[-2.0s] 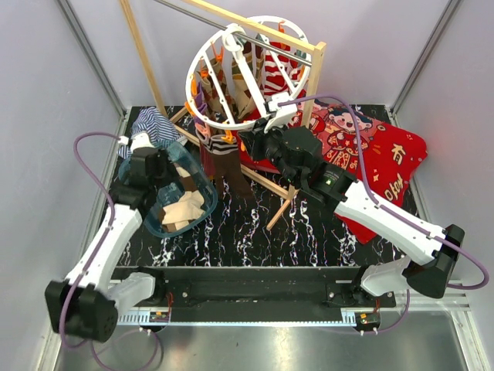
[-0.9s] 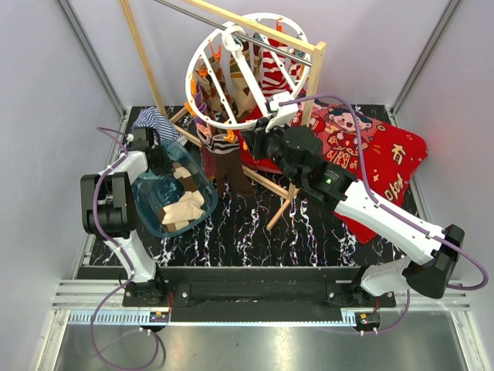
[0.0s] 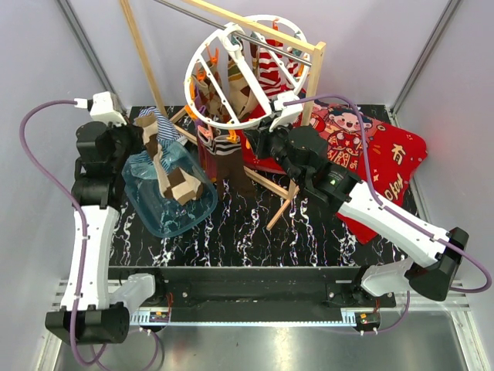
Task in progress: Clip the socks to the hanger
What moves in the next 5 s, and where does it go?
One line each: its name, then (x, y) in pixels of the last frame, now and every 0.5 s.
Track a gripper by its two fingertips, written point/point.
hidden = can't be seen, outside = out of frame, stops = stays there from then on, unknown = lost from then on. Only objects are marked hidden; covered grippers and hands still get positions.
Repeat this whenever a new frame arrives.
brown and cream striped sock: (160, 160) (182, 165) (224, 189) (243, 190) (245, 181) (236, 177) (236, 175) (222, 165) stops
robot's left gripper: (141, 128)/(141, 128) (169, 140)/(169, 140) (227, 168)/(227, 168) (242, 162)/(242, 162) (239, 151)/(239, 151) (236, 143)/(236, 143) (231, 138)/(231, 138) (212, 130)/(212, 130) stops
robot's right gripper: (248, 129)/(250, 128) (247, 128)/(249, 127) (245, 128)/(247, 127) (247, 128)/(249, 127) (245, 129)/(247, 128) (243, 131)/(245, 129) (237, 143)/(257, 131) (256, 143)/(277, 127) (240, 146)/(260, 127) (238, 135)/(256, 118) (240, 124)/(250, 115)

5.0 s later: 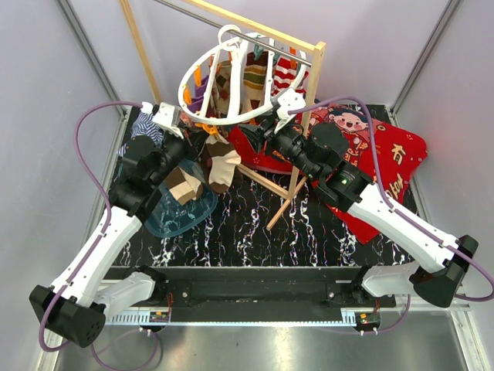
brown and cream striped sock: (184, 189) (184, 189) (184, 189) (184, 189) (184, 189) (184, 189) (184, 189) (184, 186) (184, 184) (187, 180) (183, 172)
robot's left gripper: (208, 129)/(208, 129) (205, 130)/(207, 131) (172, 132)/(199, 139) (144, 162)/(166, 152) (163, 181)/(175, 174) (178, 194)/(191, 196) (178, 194)/(189, 200) (183, 194)/(190, 199) (183, 194)/(183, 194) (166, 182)/(166, 182) (162, 153)/(162, 153)

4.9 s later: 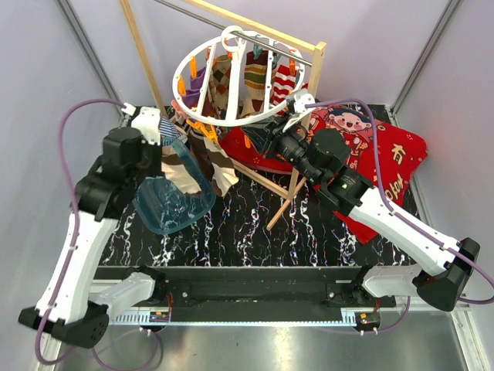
brown and cream striped sock: (178, 170) (221, 189) (247, 186) (254, 173) (254, 175) (253, 172) (249, 171) (245, 168) (249, 169) (252, 170) (255, 171)
white round clip hanger: (239, 80) (239, 80) (239, 80) (242, 80) (245, 80) (249, 79) (250, 79) (249, 79) stops
robot's left gripper: (159, 155)/(159, 155) (199, 162)/(199, 162) (237, 166)/(237, 166) (242, 151)/(242, 151) (243, 150)/(243, 150) (244, 149)/(244, 149) (247, 149)/(247, 149) (247, 146)/(247, 146) (250, 146)/(250, 146) (251, 147)/(251, 147) (243, 142)/(252, 143)
robot's right gripper: (245, 126)/(248, 124) (245, 126)/(249, 124) (247, 126)/(250, 124) (249, 125)/(252, 122) (248, 126)/(251, 124) (247, 127)/(251, 124) (245, 128)/(248, 125) (243, 129)/(246, 126) (245, 130)/(248, 127) (242, 133)/(255, 121) (249, 143)/(271, 122)

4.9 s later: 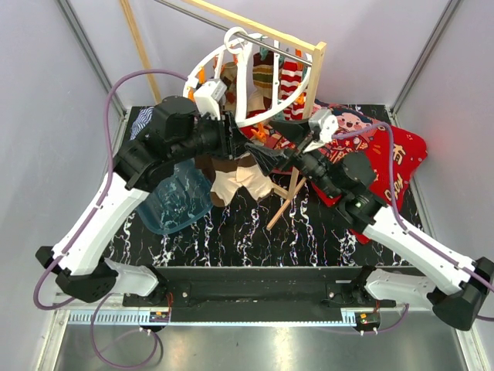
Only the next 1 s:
brown and cream striped sock: (254, 172) (259, 161) (259, 165)
robot's left gripper: (245, 142)/(253, 143) (200, 146)/(225, 152) (140, 176)/(170, 173)
robot's right gripper: (247, 142)/(269, 121) (293, 152)/(321, 131) (352, 164)/(385, 160)

